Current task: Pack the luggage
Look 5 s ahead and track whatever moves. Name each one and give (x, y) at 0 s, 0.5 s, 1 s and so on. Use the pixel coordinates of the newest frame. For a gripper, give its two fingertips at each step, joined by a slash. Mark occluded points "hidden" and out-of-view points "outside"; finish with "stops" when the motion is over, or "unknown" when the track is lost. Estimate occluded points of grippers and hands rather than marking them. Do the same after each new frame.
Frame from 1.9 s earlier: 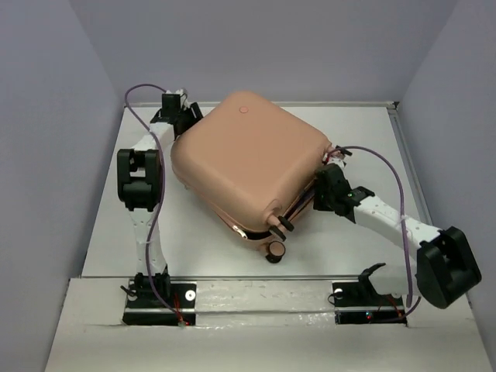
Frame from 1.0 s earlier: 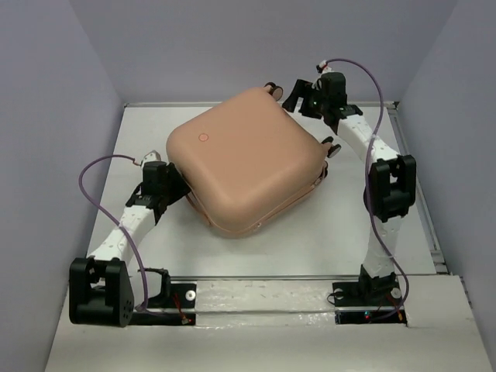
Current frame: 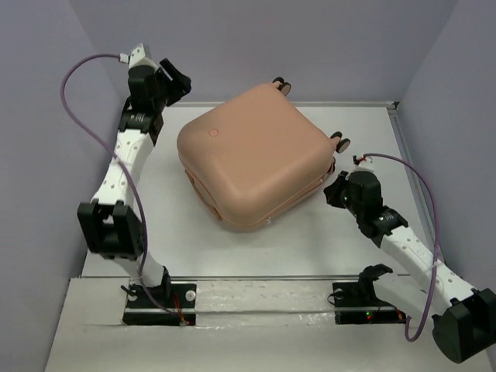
pink hard-shell suitcase: (255, 157) (253, 153) (243, 156) (235, 158) (232, 159) (230, 158) (222, 154) stops
robot's left gripper: (173, 88)/(188, 78) (189, 121)/(202, 115) (172, 154)/(183, 145) (170, 124)/(182, 114) (155, 159)/(168, 146) (151, 171)/(164, 158) (139, 150)/(156, 139) (193, 197)/(193, 197) (230, 220)/(234, 220) (229, 210)/(236, 210) (228, 207)/(235, 207)
robot's right gripper: (325, 188)/(325, 188) (314, 188)/(314, 188) (298, 147)/(298, 147) (293, 146)/(304, 148) (301, 164)/(301, 164) (285, 197)/(285, 197) (275, 177)/(275, 177) (284, 196)/(285, 195) (275, 200)/(283, 194) (270, 194)/(275, 189) (272, 193)/(272, 193)

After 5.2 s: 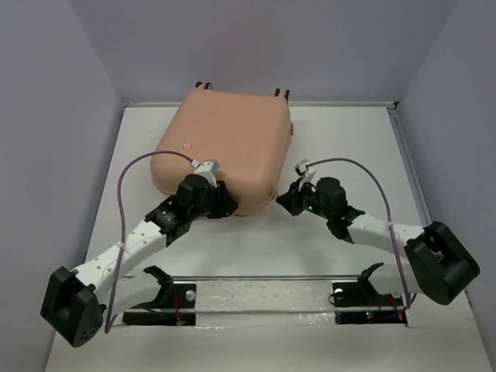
pink hard-shell suitcase: (224, 152) (227, 148) (233, 141) (243, 139) (244, 139) (248, 141) (261, 149) (263, 156) (260, 157) (257, 157) (253, 158)
robot's left gripper: (229, 204)/(236, 203) (229, 201)/(237, 201) (216, 188)/(233, 186) (149, 120)/(170, 108) (156, 145)/(171, 132) (174, 160)/(187, 147) (192, 195)/(208, 183) (158, 126)/(177, 109) (196, 118)/(210, 104) (203, 108)/(210, 93) (205, 95)/(206, 88)
robot's right gripper: (275, 199)/(275, 199) (264, 208)/(264, 208) (260, 217)/(260, 217) (271, 223)/(271, 223) (317, 164)/(317, 164) (305, 138)/(306, 138) (319, 132)/(319, 132) (317, 139)/(319, 139) (311, 142)/(324, 142) (310, 144)/(326, 145) (310, 152)/(327, 153)

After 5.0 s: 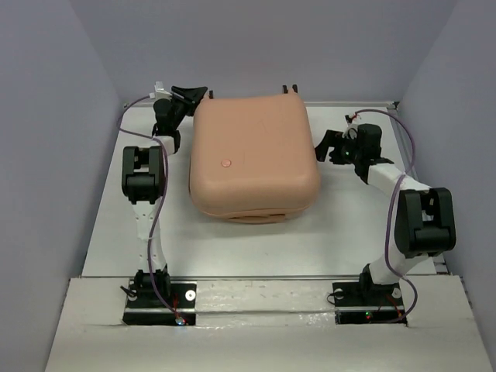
pink hard-shell suitcase: (253, 159) (251, 150) (247, 155) (245, 162) (246, 162) (246, 162) (246, 162) (245, 161) (245, 161) (242, 160) (236, 160)
robot's left gripper: (205, 95)/(206, 88) (202, 63)/(205, 55) (195, 90)/(199, 81) (189, 85)/(196, 70) (172, 60)/(190, 49) (275, 217)/(278, 220) (268, 237)/(275, 239) (262, 225)/(268, 227) (258, 225)/(263, 226) stops
robot's right gripper: (310, 152)/(327, 153) (308, 153)/(326, 155) (306, 153)/(323, 155) (307, 154)/(323, 155) (322, 158)/(328, 159) (322, 194)/(326, 194) (310, 211)/(315, 211) (305, 206)/(311, 205) (304, 202)/(307, 200) (301, 200)/(301, 200) (280, 236)/(280, 236)

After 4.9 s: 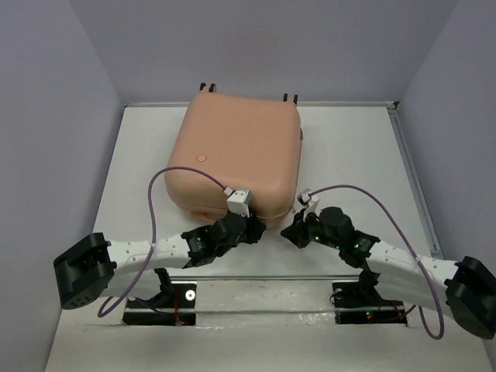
robot's left gripper: (260, 223)/(265, 224) (250, 225)/(255, 226) (248, 226)/(252, 226) (248, 226)/(252, 226) (247, 227)/(251, 227) (252, 222)/(256, 223) (260, 214)/(264, 215) (209, 159)/(218, 157) (152, 138)/(157, 134) (165, 150)/(168, 146) (179, 143)/(183, 139)
robot's right gripper: (281, 231)/(281, 231) (289, 224)/(305, 219) (283, 220)/(293, 212) (286, 214)/(289, 211) (290, 209)/(290, 209) (278, 226)/(278, 226) (262, 224)/(262, 224) (262, 223)/(262, 223) (262, 225)/(262, 225) (257, 224)/(257, 224) (215, 220)/(215, 220)

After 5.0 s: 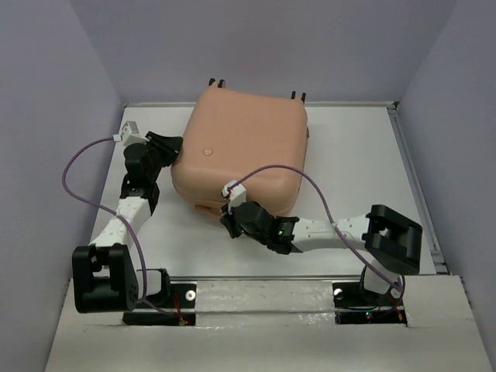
pink hard-shell suitcase: (242, 154) (245, 157) (246, 157) (246, 157) (247, 157) (257, 150) (254, 152) (252, 154) stops
robot's left gripper: (179, 143)/(182, 139) (182, 145)/(186, 141) (181, 150)/(185, 146) (168, 159)/(174, 153) (177, 165)/(183, 159) (203, 187)/(210, 183) (211, 205)/(218, 202) (210, 201)/(218, 199) (204, 200)/(214, 197) (235, 220)/(236, 220) (248, 228)/(249, 228)
robot's right gripper: (219, 220)/(219, 220) (170, 261)/(171, 257) (289, 169)/(289, 169) (326, 162)/(326, 162) (309, 153)/(309, 153) (294, 119)/(296, 119) (264, 91)/(276, 96) (307, 120)/(307, 119) (308, 197)/(312, 196) (297, 204)/(302, 202) (292, 207)/(296, 204)

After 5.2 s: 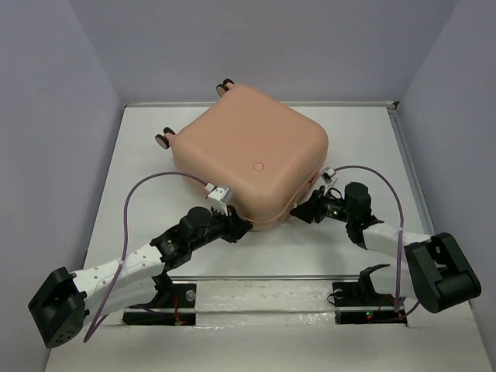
pink hard-shell suitcase: (250, 155) (250, 155) (250, 155) (250, 155) (251, 153) (252, 149) (252, 145) (250, 145) (252, 148) stops
robot's left gripper: (251, 224)/(252, 224) (251, 223)/(252, 224) (251, 223)/(252, 223) (251, 222)/(252, 222) (253, 217)/(254, 217) (256, 214)/(258, 214) (240, 198)/(261, 198) (161, 128)/(176, 112) (165, 126)/(177, 110) (178, 121)/(184, 108) (172, 122)/(174, 113)
robot's right gripper: (289, 211)/(293, 208) (292, 200)/(297, 196) (290, 204)/(294, 201) (288, 206)/(288, 206) (281, 221)/(281, 221) (261, 227)/(261, 227) (258, 219)/(258, 219) (254, 229)/(254, 229) (254, 230)/(254, 230) (254, 230)/(254, 230) (257, 227)/(257, 227)

